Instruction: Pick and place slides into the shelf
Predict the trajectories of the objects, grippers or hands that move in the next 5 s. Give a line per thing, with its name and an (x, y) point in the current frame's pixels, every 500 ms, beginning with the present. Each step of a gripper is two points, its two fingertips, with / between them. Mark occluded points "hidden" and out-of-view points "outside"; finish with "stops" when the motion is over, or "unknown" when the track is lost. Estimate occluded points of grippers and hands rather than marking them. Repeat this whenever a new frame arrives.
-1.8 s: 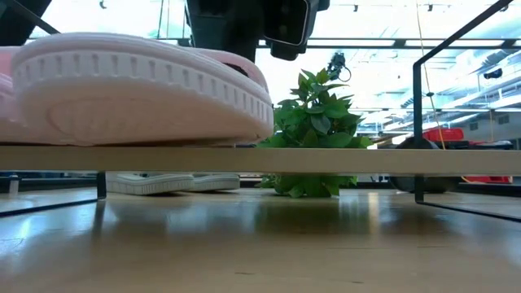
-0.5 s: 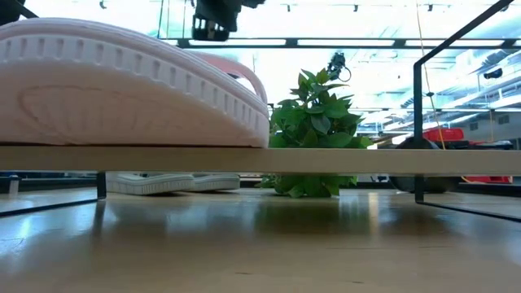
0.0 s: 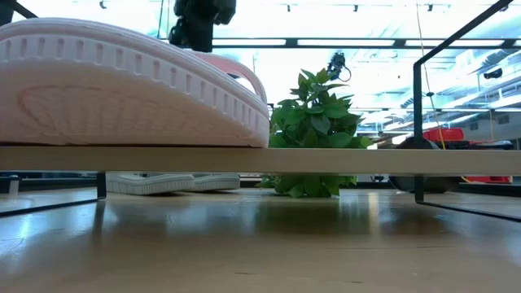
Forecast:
robot's left gripper: (208, 59)/(212, 53) (191, 78)/(196, 73) (190, 91)/(195, 86) (178, 110)/(184, 107) (145, 127)/(151, 125) (138, 148)/(145, 146) (138, 147)/(147, 143) (140, 150)/(151, 142) (136, 164)/(148, 153) (142, 162)/(154, 150) (142, 166)/(154, 153)
robot's right gripper: outside (284, 3)/(284, 3) (280, 25)/(280, 25) (282, 28)/(282, 28) (286, 41)/(286, 41) (273, 28)/(273, 28) stops

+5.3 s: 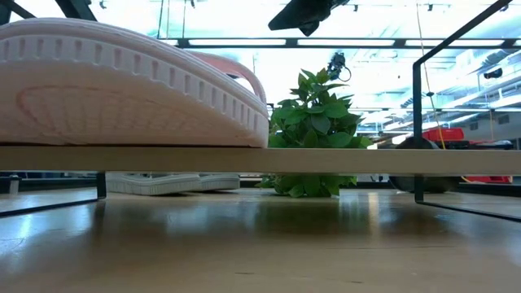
light grey slide: (147, 175) (147, 172) (145, 168) hidden (248, 26) (268, 5) (289, 4) (313, 11) (354, 50) (364, 80) (365, 91)
robot's left gripper: (140, 169)/(151, 156) (150, 163)/(151, 162) (154, 120)/(155, 119) (194, 62)/(194, 61) (226, 26)/(226, 25) outside outside (296, 7)/(296, 5) (304, 32)/(304, 30) (301, 55)/(301, 53) (302, 59)/(303, 57)
robot's right gripper: (272, 25)/(272, 25) (272, 27)/(272, 27) (272, 27)/(272, 27) (279, 20)/(279, 20) outside outside outside outside outside outside outside

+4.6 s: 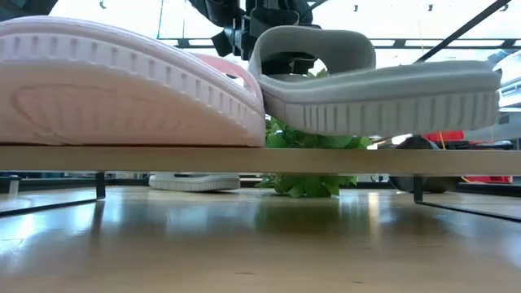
light grey slide: (366, 88) (365, 92) (364, 95) (364, 103) (365, 108) stops
robot's left gripper: (301, 59)/(302, 56) (302, 59)/(303, 57) (300, 65)/(301, 63) (304, 78)/(305, 73) (307, 91)/(308, 78) (308, 98)/(309, 73) (313, 97)/(313, 70) (314, 101)/(315, 74) (316, 105)/(316, 72) (312, 117)/(315, 85) (302, 124)/(306, 94)

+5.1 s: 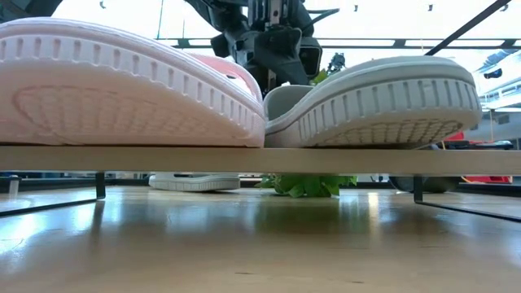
light grey slide: (368, 106) (370, 94) (369, 103) stops
robot's left gripper: (302, 122)/(306, 91) (310, 78)/(313, 41) (263, 96)/(268, 71) (231, 103)/(238, 92) (209, 116)/(216, 107) (176, 146)/(187, 138) (174, 159)/(185, 150) (181, 157)/(194, 146) (177, 162)/(191, 153) (179, 163)/(194, 154) (184, 170)/(199, 162)
robot's right gripper: outside outside outside outside (302, 4)/(302, 4) (283, 15)/(283, 15) stops

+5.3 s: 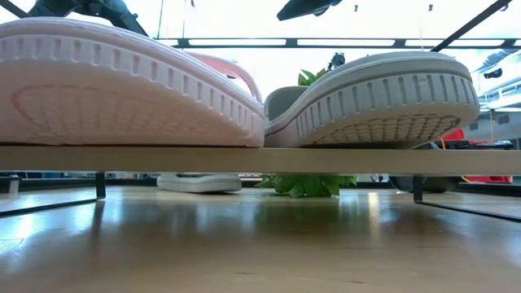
light grey slide: (198, 176) (207, 176) (220, 167) hidden (256, 38) hidden (340, 0) (428, 45) (453, 42) (454, 74) (450, 93)
robot's left gripper: (188, 172)/(201, 164) (199, 165)/(199, 165) (218, 119)/(218, 119) (230, 67)/(230, 67) (252, 6)/(252, 6) outside outside (390, 3)/(390, 3) outside (406, 9)/(406, 9) (401, 31)/(401, 31)
robot's right gripper: (281, 17)/(281, 17) (281, 17)/(281, 17) (283, 21)/(283, 21) (303, 1)/(303, 1) outside outside outside outside outside outside outside

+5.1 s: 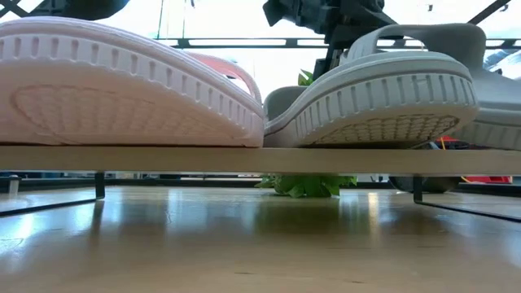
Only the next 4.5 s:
pink slide: (132, 88) (132, 88) (132, 88) (132, 88) (132, 88) (129, 87) (114, 84) stops
light grey slide: (369, 103) (369, 103) (369, 103) (369, 103) (369, 103) (364, 101) (352, 98) stops
light grey slide: (449, 95) (449, 97) (450, 101) (450, 104) (450, 108) (454, 110) (462, 117) stops
robot's left gripper: (401, 34)/(401, 34) (398, 42)/(398, 42) (395, 51)/(395, 51) (397, 54)/(397, 54) (395, 65)/(395, 65) (388, 102)/(388, 102) (391, 108)/(391, 108) (393, 108)/(394, 107) (389, 111)/(390, 109) (387, 113)/(392, 107)

